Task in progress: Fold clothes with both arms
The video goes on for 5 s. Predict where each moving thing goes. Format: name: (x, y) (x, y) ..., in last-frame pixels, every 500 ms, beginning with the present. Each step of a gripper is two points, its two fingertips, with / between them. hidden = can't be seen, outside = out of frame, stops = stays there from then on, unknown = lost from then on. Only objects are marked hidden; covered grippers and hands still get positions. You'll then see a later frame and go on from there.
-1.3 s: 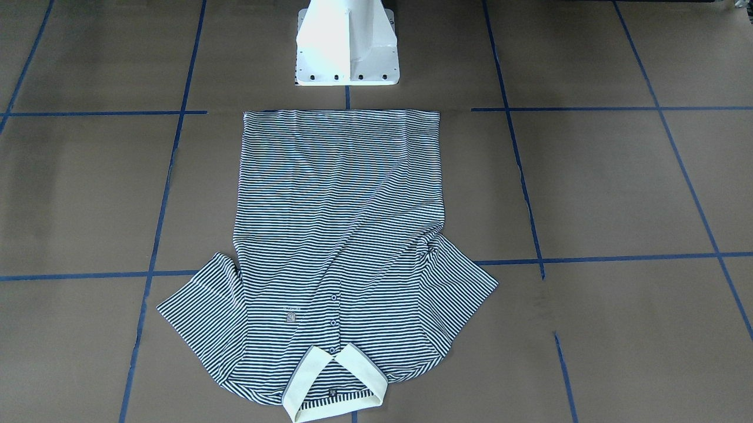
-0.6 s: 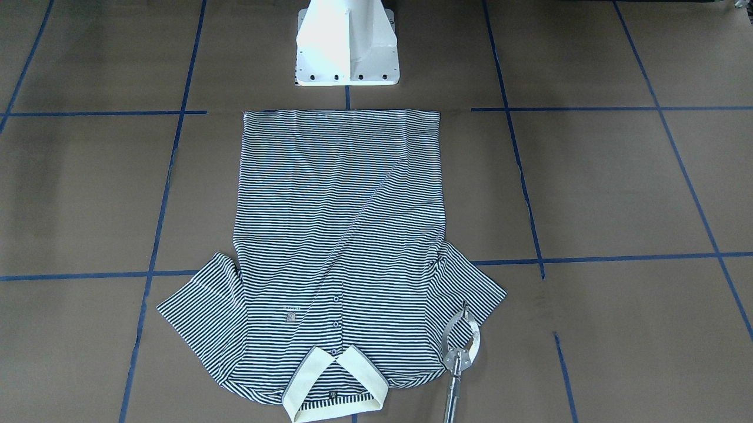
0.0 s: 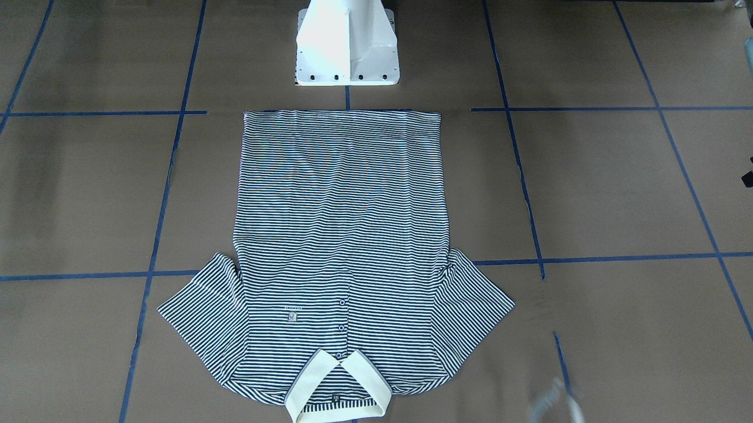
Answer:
robot's left gripper: outside/(746, 184) outside/(742, 182) outside/(736, 175) outside/(730, 172) outside/(730, 173) outside/(730, 173) outside/(730, 173) outside/(730, 173) outside/(729, 172) outside/(729, 172) (746, 184)/(703, 170)
robot's right gripper: outside outside (11, 242)/outside (139, 275)/(92, 274) (176, 318)/(136, 310) (183, 322)/(146, 313) (175, 321)/(152, 315) (167, 318)/(167, 318) (230, 306)/(230, 306) (292, 316)/(292, 316) (308, 335)/(302, 333)

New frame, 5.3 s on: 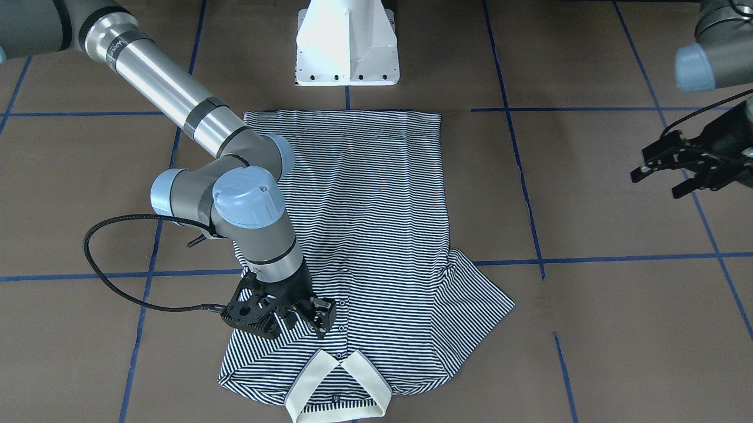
robot's left gripper: (670, 196)/(631, 181) (536, 243)/(496, 235) (530, 294)/(492, 293) (523, 307)/(490, 307) (506, 308)/(494, 308) (462, 310)/(462, 309) (426, 327)/(425, 327) (411, 319)/(404, 319) (406, 235)/(371, 230) (427, 200)/(394, 192) (433, 203)/(400, 196)
robot's right gripper: (322, 335)/(296, 327) (307, 301)/(265, 294) (274, 271)/(234, 267) (275, 265)/(235, 262) (277, 264)/(237, 261) (278, 264)/(238, 261) (277, 264)/(238, 262) (276, 264)/(237, 261) (277, 207)/(242, 202) (282, 144)/(252, 134) (261, 129)/(235, 116)

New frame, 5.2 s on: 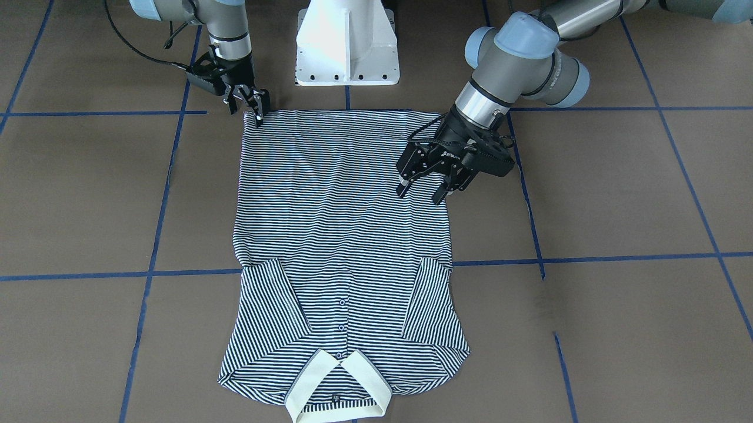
striped polo shirt: (344, 263) (344, 263) (344, 263) (344, 263) (344, 263) (344, 263) (344, 263) (344, 263) (342, 248) (342, 239) (347, 261)
robot's left gripper: (433, 204)/(400, 197) (434, 206)/(402, 199) (436, 205)/(404, 199) (430, 185)/(396, 181) (436, 132)/(409, 135) (445, 121)/(422, 125) (447, 117)/(427, 121) (434, 116)/(433, 116) (422, 85)/(421, 85) (414, 87)/(413, 88) (430, 187)/(429, 187)
robot's right gripper: (260, 126)/(235, 113) (257, 122)/(242, 114) (254, 117)/(254, 117) (256, 112)/(255, 112) (256, 110)/(256, 109) (255, 111)/(254, 111) (255, 111)/(255, 111) (256, 110)/(255, 110) (252, 94)/(252, 94) (251, 98)/(250, 98) (256, 188)/(255, 188)

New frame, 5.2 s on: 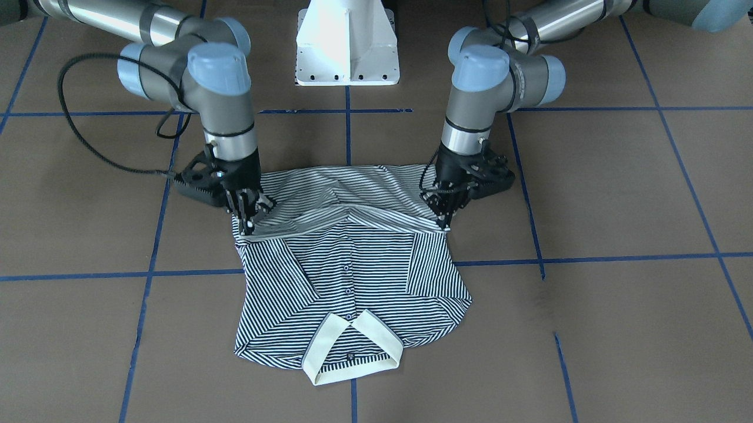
striped polo shirt: (348, 269) (349, 276) (350, 282) (351, 284) (351, 284) (351, 284) (351, 284) (351, 284) (351, 284) (351, 284) (335, 255)
robot's left gripper: (442, 223)/(441, 224) (466, 284)/(465, 284) (473, 308)/(472, 308) (483, 310)/(481, 310) (486, 311)/(479, 312) (488, 305)/(471, 309) (484, 294)/(467, 297) (480, 290)/(463, 292) stops
robot's right gripper: (250, 228)/(249, 228) (237, 317)/(237, 316) (244, 341)/(243, 340) (248, 346)/(246, 345) (263, 342)/(246, 334) (262, 325)/(243, 317) (246, 278)/(224, 269) (253, 240)/(232, 229) (247, 236)/(226, 225) (246, 229)/(234, 223) (251, 191)/(251, 190)

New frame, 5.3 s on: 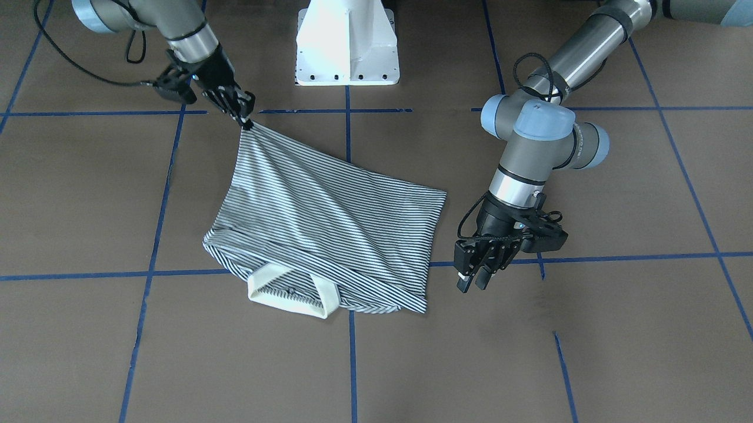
striped polo shirt: (322, 231) (305, 182) (304, 176) (305, 177) (306, 177) (306, 177) (306, 177) (309, 179) (346, 198) (362, 219) (376, 241)
robot's left gripper: (479, 288)/(461, 291) (459, 269)/(442, 270) (440, 220)/(425, 220) (439, 180)/(420, 182) (422, 164)/(402, 168) (423, 164)/(403, 168) (425, 169)/(410, 173) (423, 178)/(422, 178) (459, 226)/(458, 226) (456, 310)/(455, 311) (464, 343)/(462, 343)
robot's right gripper: (250, 126)/(249, 126) (262, 64)/(261, 64) (252, 99)/(233, 93) (250, 136)/(223, 129) (258, 148)/(231, 140) (258, 148)/(231, 141) (258, 149)/(231, 142) (258, 151)/(230, 143) (259, 152)/(231, 144) (262, 152)/(235, 144) (290, 161)/(262, 153)

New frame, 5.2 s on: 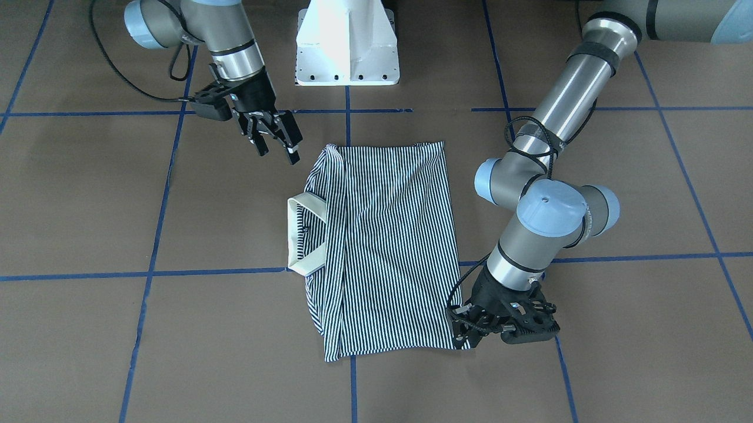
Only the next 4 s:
robot's left gripper: (476, 337)/(459, 339) (498, 308)/(481, 309) (502, 305)/(486, 306) (506, 304)/(490, 305) stops
robot's right gripper: (309, 169)/(280, 161) (344, 172)/(308, 166) (343, 155)/(306, 154) (342, 155)/(305, 154) (307, 158)/(268, 158) (306, 154)/(266, 156) (341, 165)/(302, 161) (345, 167)/(310, 156) (342, 166)/(310, 153)

